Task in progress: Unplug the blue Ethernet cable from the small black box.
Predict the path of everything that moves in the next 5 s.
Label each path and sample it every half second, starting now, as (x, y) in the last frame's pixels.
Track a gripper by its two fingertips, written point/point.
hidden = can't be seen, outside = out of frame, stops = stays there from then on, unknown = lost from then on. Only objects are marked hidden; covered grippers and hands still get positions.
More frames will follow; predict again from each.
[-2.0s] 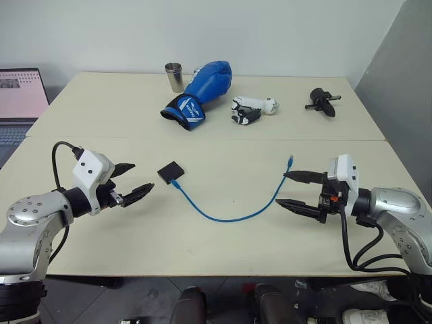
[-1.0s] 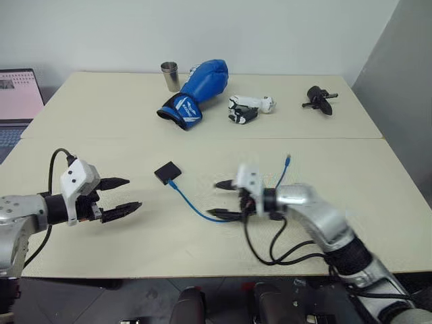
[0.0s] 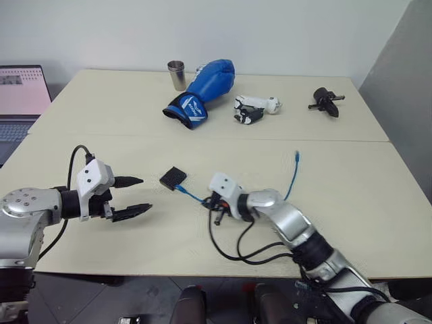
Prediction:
small black box: (173, 178) (218, 193) (214, 192) (215, 192) (203, 179) (194, 171) (194, 171) (196, 172) stops
blue Ethernet cable: (248, 198) (289, 192) (286, 192) (286, 192) (281, 187) stops
left gripper: (144, 181)/(153, 205) (163, 186)/(169, 211) (171, 194)/(175, 221) (171, 194)/(175, 221) (181, 176)/(185, 190) (191, 167)/(195, 174) (192, 168)/(197, 176) (195, 170)/(199, 177) (198, 171)/(201, 178) stops
right gripper: (203, 200)/(201, 204) (257, 209)/(256, 213) (234, 193)/(229, 205) (226, 198)/(223, 203) (218, 182)/(218, 188) (212, 173)/(213, 179) (211, 172)/(212, 179) (215, 173)/(213, 184) (219, 174)/(215, 189) (221, 175)/(216, 189) (221, 177)/(215, 191)

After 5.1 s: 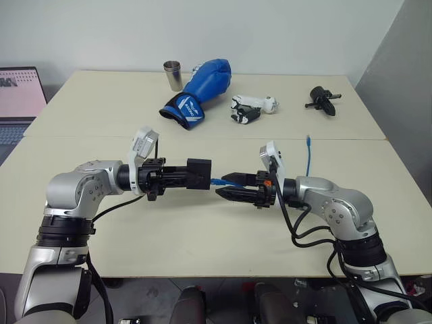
right gripper: (221, 178)/(215, 191) (217, 172)/(210, 182) (217, 173)/(211, 182) (216, 174)/(211, 181) (217, 177)/(214, 181) (223, 182)/(220, 186) (222, 179)/(218, 187) (221, 181)/(216, 191) (220, 182)/(214, 191) (220, 181)/(215, 189) (220, 183)/(216, 188)

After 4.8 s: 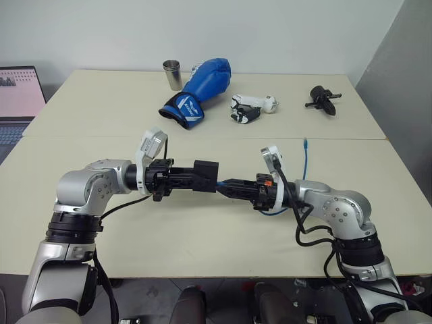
small black box: (205, 176) (205, 177) (205, 176) (207, 176) (207, 176) (207, 176) (207, 178) (201, 174) (197, 171) (175, 166) (153, 161)
blue Ethernet cable: (275, 188) (275, 189) (275, 190) (275, 189) (275, 189) (275, 189) (275, 191) (290, 183) (304, 176) (306, 176) (308, 177)
left gripper: (207, 174)/(210, 180) (207, 175)/(210, 181) (207, 173)/(210, 180) (209, 173)/(211, 180) (209, 173)/(211, 180) (209, 173)/(211, 180) (209, 176)/(211, 182) (203, 172)/(206, 178) (200, 169)/(203, 175) (176, 164)/(181, 169) (153, 158)/(159, 163)
right gripper: (220, 182)/(215, 188) (221, 183)/(217, 188) (220, 181)/(213, 192) (219, 179)/(213, 187) (220, 179)/(216, 188) (221, 182)/(218, 186) (223, 184)/(219, 189) (249, 169)/(245, 173) (270, 157)/(267, 161) (256, 160)/(250, 172) (242, 164)/(234, 184)

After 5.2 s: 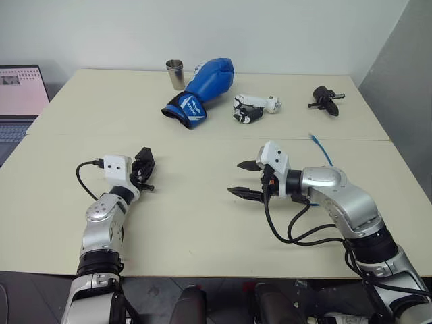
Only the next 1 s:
left gripper: (144, 156)/(150, 161) (131, 157)/(151, 168) (119, 158)/(145, 173)
right gripper: (237, 165)/(227, 189) (248, 164)/(240, 189) (263, 165)/(257, 192)

